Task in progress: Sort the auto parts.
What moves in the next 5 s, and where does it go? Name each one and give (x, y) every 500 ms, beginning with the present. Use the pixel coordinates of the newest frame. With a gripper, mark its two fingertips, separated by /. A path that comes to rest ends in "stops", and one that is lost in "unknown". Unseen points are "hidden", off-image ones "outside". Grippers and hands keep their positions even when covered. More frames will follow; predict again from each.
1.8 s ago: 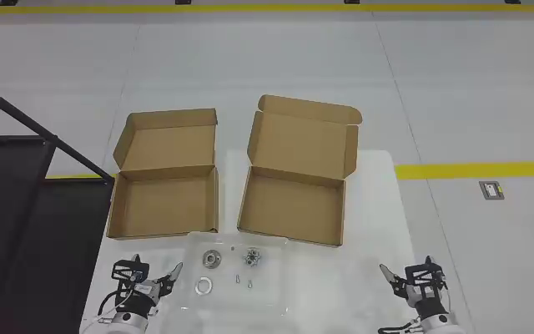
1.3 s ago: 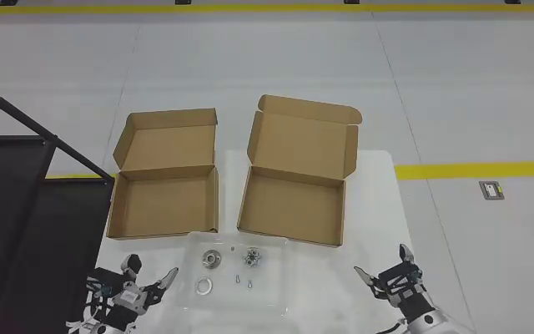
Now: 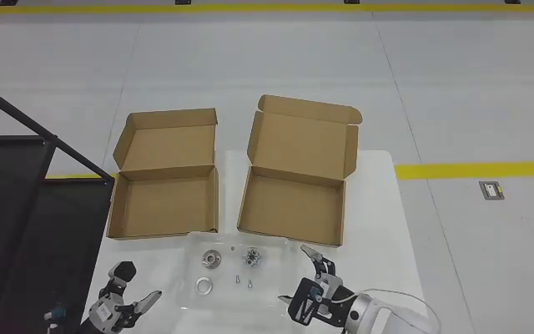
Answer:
cylindrical metal rotor: (252, 257) (252, 257) (252, 257) (252, 257) (252, 257) (249, 257) (245, 256) (241, 256) (243, 238) (249, 210) (259, 196)
robot's right gripper: (278, 300)/(305, 243) (266, 312)/(287, 250) (259, 312)/(274, 251) (247, 302)/(248, 245) (244, 294)/(244, 242) (248, 287)/(250, 239) (241, 269)/(242, 248) (232, 271)/(233, 247) (233, 248)/(239, 225) (229, 213)/(240, 188) (252, 198)/(261, 179)

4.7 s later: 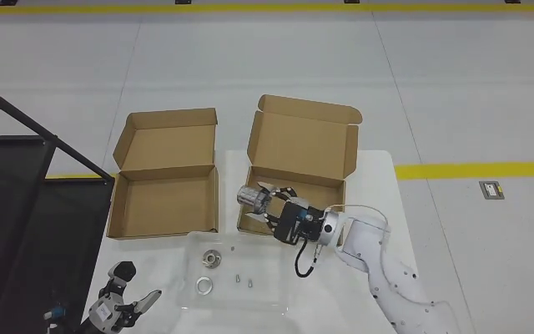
cylindrical metal rotor: (252, 199) (264, 194) (268, 197) (268, 197) (268, 197) (268, 197) (268, 197) (268, 197) (268, 197) (266, 200) hidden
robot's right gripper: (246, 209)/(256, 184) (257, 195)/(266, 179) (260, 202)/(269, 187) (261, 202)/(270, 187) (261, 202)/(270, 187) (261, 202)/(270, 187) (261, 202)/(270, 187) (261, 202)/(270, 187) (261, 202)/(270, 187) (260, 203)/(269, 188) (265, 201)/(275, 185)

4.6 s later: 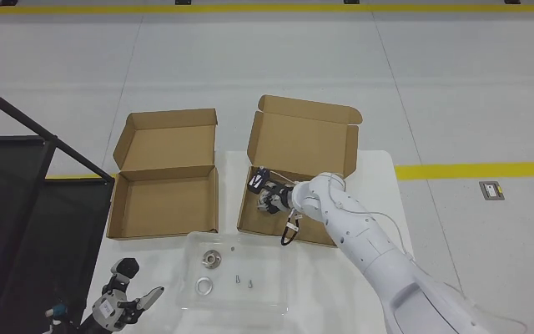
cylindrical metal rotor: (266, 200) hidden hidden hidden hidden hidden (282, 200) stops
robot's right gripper: (259, 205)/(268, 189) (267, 201)/(277, 184) (268, 211)/(285, 181) (251, 208)/(271, 166) (245, 252)/(252, 197) (238, 261)/(239, 207) (230, 289)/(220, 236) (231, 297)/(219, 244) (237, 296)/(226, 255) (238, 294)/(230, 263) (236, 288)/(231, 267)

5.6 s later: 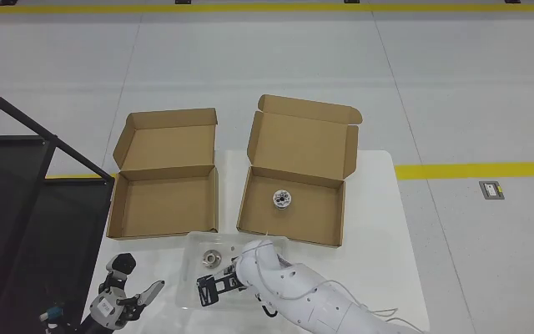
small silver screw: hidden (219, 267) hidden hidden hidden hidden hidden (301, 219) (299, 217) stops
robot's right gripper: (232, 276)/(231, 275) (218, 263)/(218, 261) (220, 260)/(220, 258) (237, 226)/(238, 224) (300, 211)/(300, 209) (308, 211)/(309, 210) (300, 219)/(316, 198) (258, 268)/(264, 223) (251, 295)/(241, 256) (252, 302)/(240, 252) (253, 305)/(240, 254)

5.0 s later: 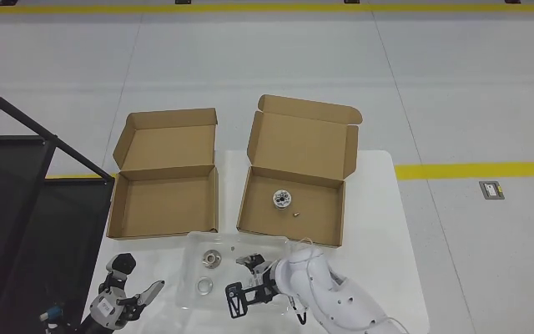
small silver screw: (250, 284) hidden hidden hidden hidden hidden (276, 221) hidden hidden hidden hidden
robot's left gripper: (124, 253)/(164, 286) (124, 253)/(164, 286) (124, 253)/(164, 286) (124, 253)/(164, 286) (124, 253)/(164, 286) (124, 253)/(164, 286) (124, 253)/(164, 286) (124, 253)/(164, 286) (124, 253)/(164, 286) (124, 253)/(164, 286) (141, 252)/(182, 296)
robot's right gripper: (253, 305)/(240, 254) (250, 303)/(241, 264) (249, 296)/(244, 273) (248, 288)/(246, 277) (231, 276)/(231, 274) (233, 265)/(233, 263) (261, 241)/(261, 239) (299, 215)/(299, 214) (304, 213)/(304, 212) (298, 215)/(307, 203) (285, 227)/(303, 201)

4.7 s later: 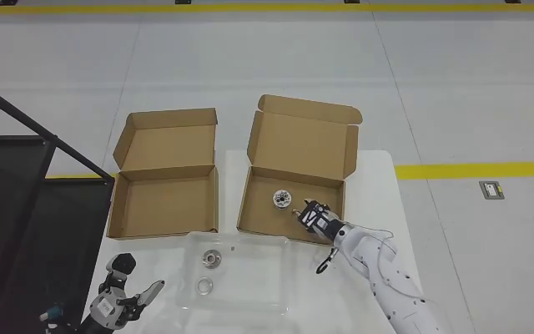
robot's left gripper: (124, 253)/(164, 286) (166, 254)/(205, 309) (204, 241)/(229, 298) (211, 240)/(233, 294) (204, 248)/(220, 301) (207, 255)/(217, 292) (206, 247)/(218, 281) (207, 244)/(217, 273) (209, 249)/(216, 268) (209, 252)/(215, 268) (214, 254)/(217, 262)
robot's right gripper: (295, 212)/(306, 198) (279, 246)/(306, 208) (284, 290)/(318, 243) (286, 295)/(320, 248) stops

